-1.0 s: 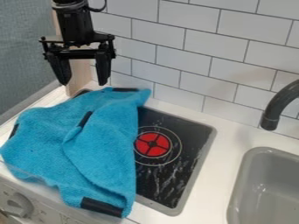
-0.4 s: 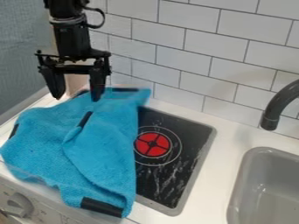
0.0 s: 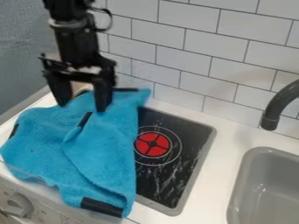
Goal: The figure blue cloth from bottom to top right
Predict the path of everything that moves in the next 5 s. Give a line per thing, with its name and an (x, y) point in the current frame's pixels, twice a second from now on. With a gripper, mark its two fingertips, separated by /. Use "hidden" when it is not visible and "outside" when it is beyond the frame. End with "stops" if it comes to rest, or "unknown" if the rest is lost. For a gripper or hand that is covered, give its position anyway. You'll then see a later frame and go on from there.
blue cloth: (82, 148) (82, 148) (82, 148) (83, 148) (84, 148) (84, 148) (83, 146) (82, 141) (83, 135) (83, 132) (84, 132)
black robot gripper: (63, 106)/(100, 112) (80, 150)/(110, 169) (90, 180)/(117, 204) (103, 191)/(125, 213) (115, 201)/(133, 221) (121, 209)/(132, 221) (121, 204)/(127, 208) (120, 161)/(126, 164) (118, 113)/(124, 115) (115, 99)/(125, 101) (111, 98)/(127, 101)

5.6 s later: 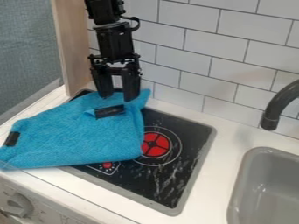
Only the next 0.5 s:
black robot gripper: (105, 98)/(129, 101) (101, 74)/(127, 78)

